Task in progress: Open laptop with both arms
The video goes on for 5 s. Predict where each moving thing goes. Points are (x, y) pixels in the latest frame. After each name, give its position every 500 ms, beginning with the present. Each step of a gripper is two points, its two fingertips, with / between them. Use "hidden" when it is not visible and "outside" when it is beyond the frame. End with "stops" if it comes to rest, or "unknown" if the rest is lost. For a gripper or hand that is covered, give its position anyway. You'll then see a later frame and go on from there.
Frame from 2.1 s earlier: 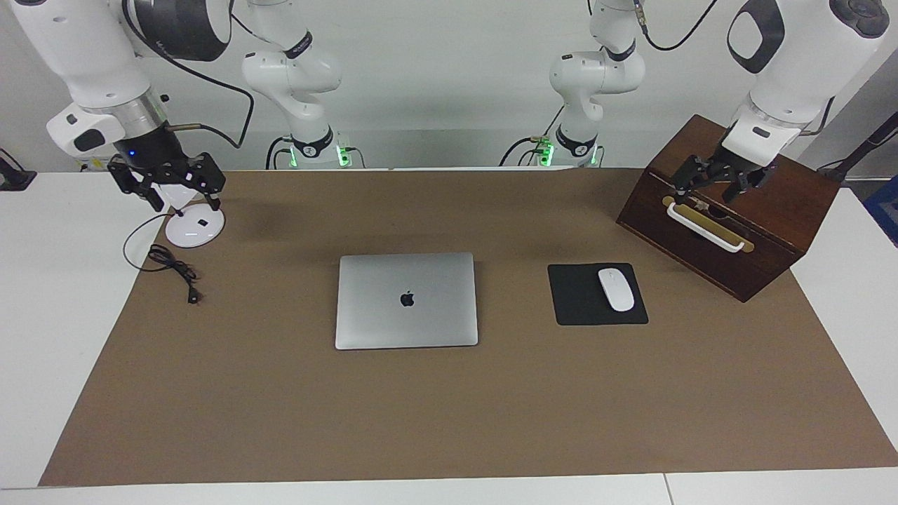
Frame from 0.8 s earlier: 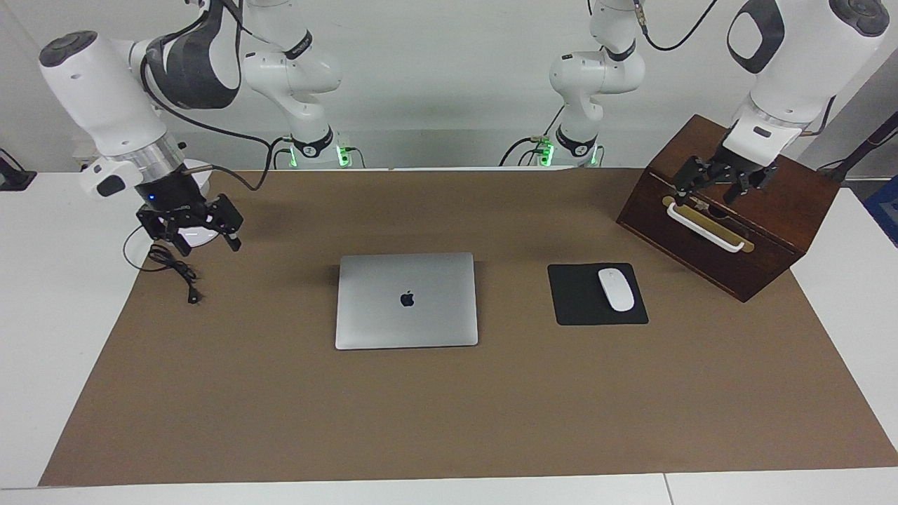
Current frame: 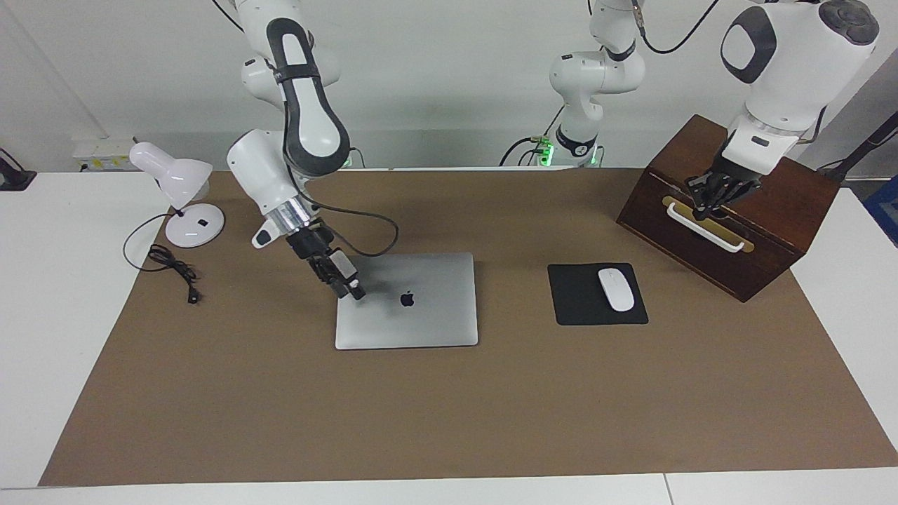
robot's left gripper: (698, 217)/(698, 217) (667, 234)/(667, 234) (607, 247)/(608, 247) (556, 247)/(556, 248) (522, 252)/(523, 252) (499, 254)/(500, 254) (481, 259)/(481, 259) (475, 266)/(475, 266) (472, 272)/(473, 273) stops
robot's right gripper: (353, 293)/(367, 295) (390, 273)/(402, 277) (400, 257)/(411, 263) (391, 236)/(401, 241) (375, 238)/(382, 244) (372, 240)/(379, 246) (372, 241)/(379, 248) (372, 245)/(379, 253) (372, 248)/(380, 257) (371, 252)/(379, 261) (371, 259)/(378, 268)

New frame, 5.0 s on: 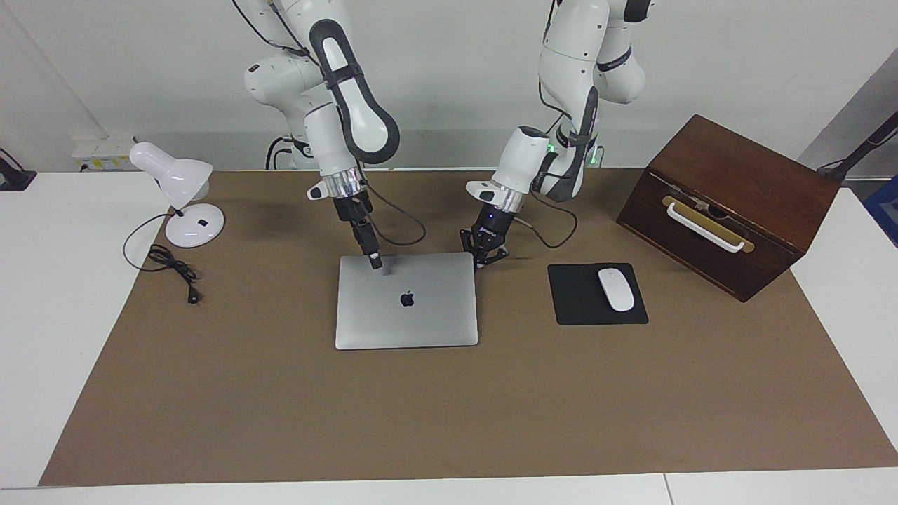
robot's left gripper: (470, 276)/(470, 276) (469, 276)/(469, 276) (468, 275)/(468, 275) (468, 275)/(468, 276) (468, 275)/(468, 275) (468, 275)/(468, 275) (468, 275)/(468, 275) (468, 275)/(468, 276) (478, 277)/(478, 277) (491, 273)/(492, 273) (525, 259)/(525, 259)
robot's right gripper: (371, 260)/(379, 269) (377, 265)/(385, 273) (388, 271)/(398, 274) (381, 282)/(391, 281) (363, 301)/(370, 299) (357, 314)/(363, 312) (444, 256)/(459, 243) (385, 292)/(418, 264) (272, 323)/(326, 297) (208, 267)/(261, 252) (180, 206)/(232, 207)

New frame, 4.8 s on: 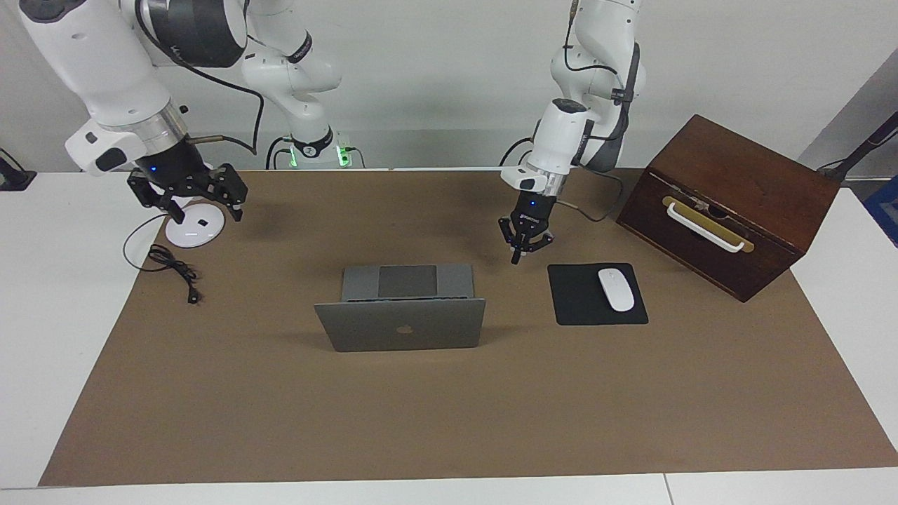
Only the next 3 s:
robot's left gripper: (514, 264)/(515, 264) (555, 249)/(555, 249) (594, 225)/(594, 225) (620, 210)/(640, 214) (651, 198)/(697, 200) (673, 195)/(719, 195) (680, 188)/(726, 186)
robot's right gripper: (184, 221)/(237, 218) (182, 191)/(230, 195) (172, 182)/(223, 185) (167, 188)/(220, 187) (168, 189)/(222, 188) (169, 190)/(223, 190) (177, 191)/(229, 190)

